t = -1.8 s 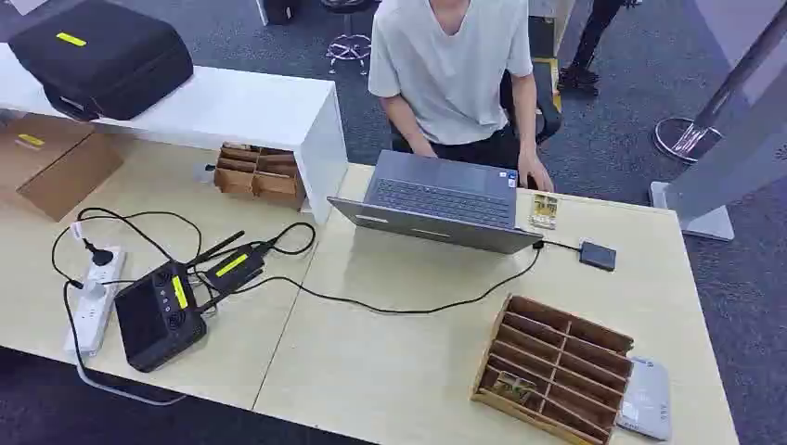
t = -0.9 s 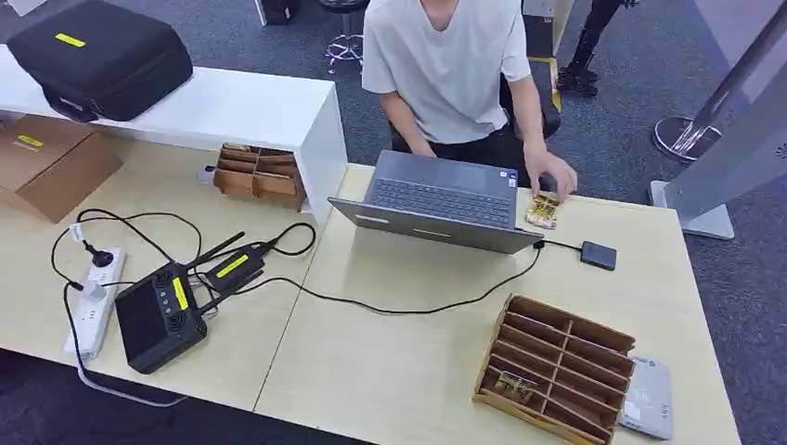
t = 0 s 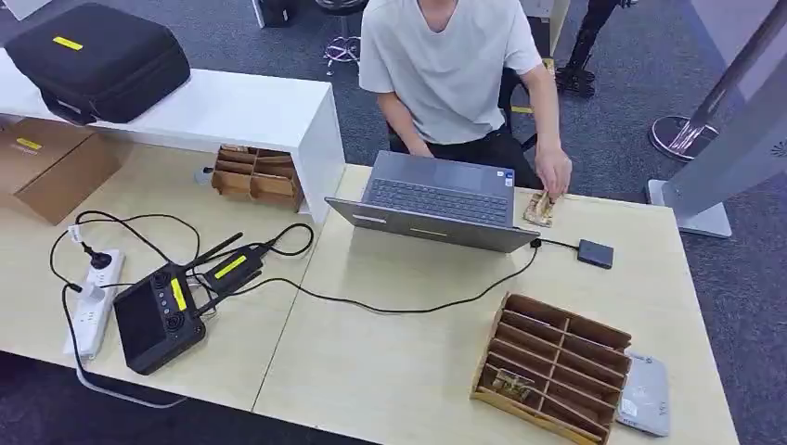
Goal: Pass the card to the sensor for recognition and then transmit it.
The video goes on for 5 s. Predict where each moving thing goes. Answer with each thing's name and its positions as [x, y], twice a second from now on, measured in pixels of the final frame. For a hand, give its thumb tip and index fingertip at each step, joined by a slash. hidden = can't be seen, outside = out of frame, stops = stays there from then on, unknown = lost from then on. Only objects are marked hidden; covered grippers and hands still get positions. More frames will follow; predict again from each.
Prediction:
gold patterned card: [545, 203] [556, 199] [631, 176] [674, 163] [641, 163] [646, 150] [654, 162] [672, 196] [705, 243] [739, 289] [725, 327]
human hand on the right: [546, 192]/[553, 200] [564, 183]/[572, 188] [633, 165]/[635, 174] [673, 156]/[668, 170] [645, 158]/[632, 173] [639, 147]/[627, 163] [577, 162]/[585, 174] [521, 181]/[547, 188] stops
robot hand: outside outside outside outside [676, 170]/[660, 108] [674, 156]/[657, 125] [670, 167]/[669, 144] [684, 202]/[692, 182] [721, 251]/[728, 233] [758, 299]/[764, 285] [742, 335]/[746, 322]

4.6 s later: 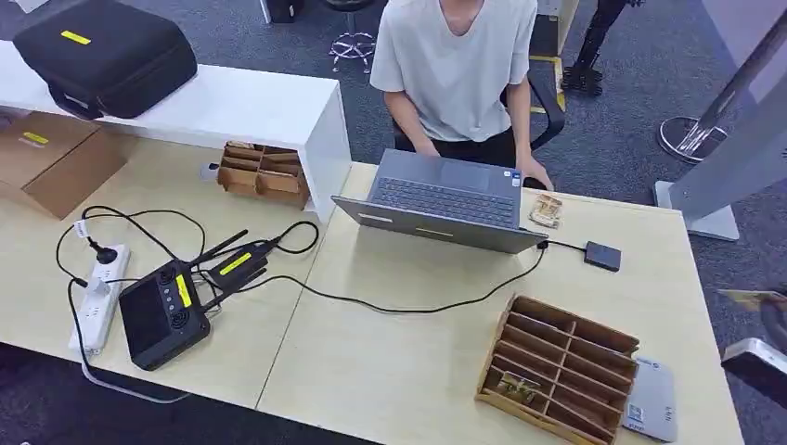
gold patterned card: [745, 299] [720, 335] [694, 371] [674, 396] [664, 403] [661, 396] [680, 309] [652, 135] [514, 119] hidden hidden
human hand on the right: [521, 182]/[550, 189] [521, 182]/[550, 189] [520, 182]/[550, 189] [520, 182]/[550, 189] [520, 182]/[550, 189] [520, 182]/[550, 189] [520, 183]/[547, 189] [631, 124]/[603, 143] [522, 115]/[511, 131] [524, 120]/[519, 138] [536, 154]/[545, 172]
robot hand: [765, 309]/[771, 295] [736, 342]/[739, 328] [707, 375]/[708, 361] [683, 400]/[682, 385] [669, 408]/[669, 392] [665, 402]/[665, 385] [687, 315]/[685, 299] [659, 141]/[667, 122] [507, 129]/[507, 94] [467, 159]/[466, 69] [480, 176]/[486, 71]

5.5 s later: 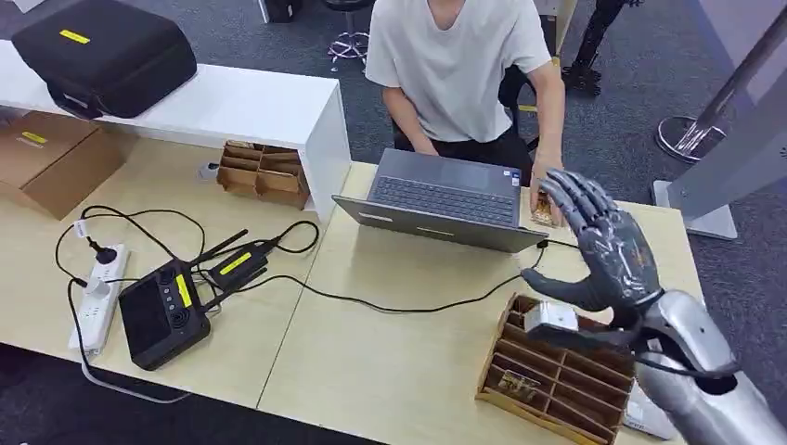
human hand on the right: [534, 209]/[555, 221] [546, 154]/[562, 159] [519, 179]/[547, 188] [505, 173]/[524, 186] [499, 171]/[518, 186] [505, 172]/[522, 186] stops
robot hand: [523, 273]/[541, 183] [578, 321]/[604, 242] [583, 336]/[593, 250] [575, 355]/[578, 273] [579, 365]/[568, 284] [581, 367]/[570, 285] [583, 368]/[572, 287] [584, 368]/[573, 288] [582, 358]/[572, 299] [589, 341]/[585, 336] [599, 349]/[592, 343]

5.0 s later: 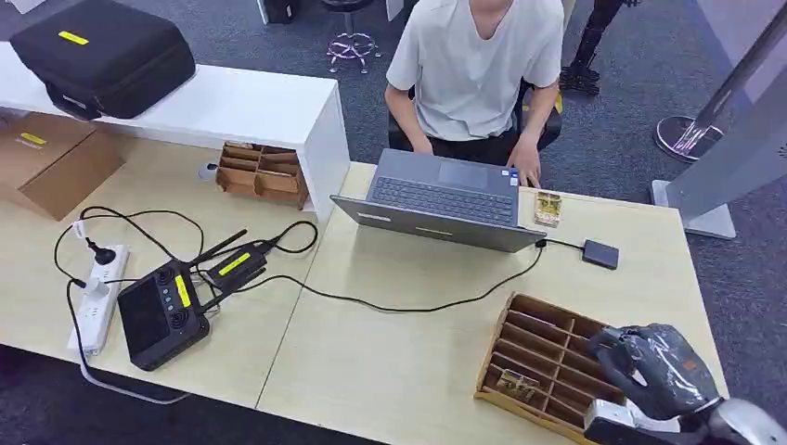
robot hand: [599, 349]/[592, 343] [599, 349]/[591, 343] [595, 348]/[589, 342] [584, 345]/[583, 329] [573, 356]/[582, 299] [571, 368]/[590, 291] [575, 364]/[593, 289] [583, 359]/[603, 284] [584, 359]/[603, 285] [598, 348]/[605, 303] [611, 338]/[608, 320]

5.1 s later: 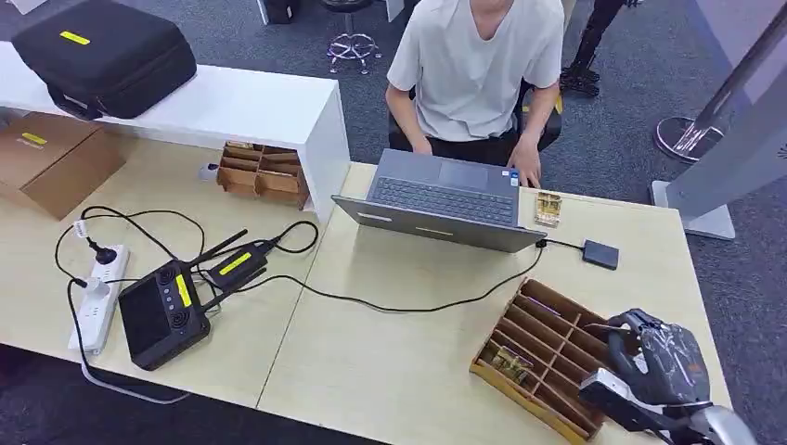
dark patterned card: [607, 328] [607, 328] [606, 327] [599, 321] [599, 321] [599, 321] [598, 322] [598, 323] hidden [594, 337] [594, 337]
human hand on the right: [508, 172]/[525, 186] [513, 171]/[528, 186] [532, 186]/[543, 206] [537, 277]/[557, 301] [547, 277]/[566, 293] [583, 291]/[603, 311] [578, 307]/[612, 320] [581, 313]/[617, 316] [567, 252]/[588, 250] [523, 169]/[538, 167] [511, 174]/[540, 185]
robot hand: [614, 336]/[609, 323] [614, 336]/[609, 323] [610, 333]/[609, 310] [590, 318]/[614, 241] [585, 317]/[612, 240] [585, 317]/[612, 240] [584, 305]/[613, 227] [583, 287]/[616, 206] [584, 284]/[619, 204] [587, 287]/[621, 206] [599, 313]/[627, 231]

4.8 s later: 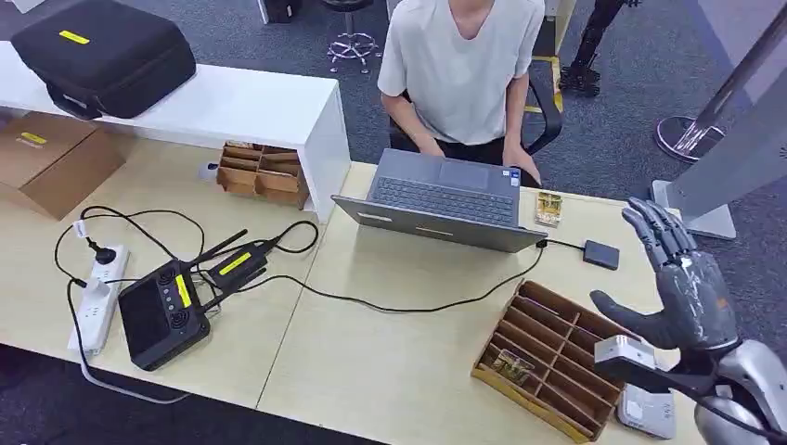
robot hand: [592, 294]/[623, 211] [610, 341]/[632, 260] [610, 360]/[621, 280] [593, 353]/[596, 272] [576, 340]/[576, 261] [568, 336]/[568, 258] [574, 346]/[576, 268] [579, 353]/[580, 273] [588, 364]/[588, 285] [602, 357]/[598, 305] [615, 350]/[609, 325]

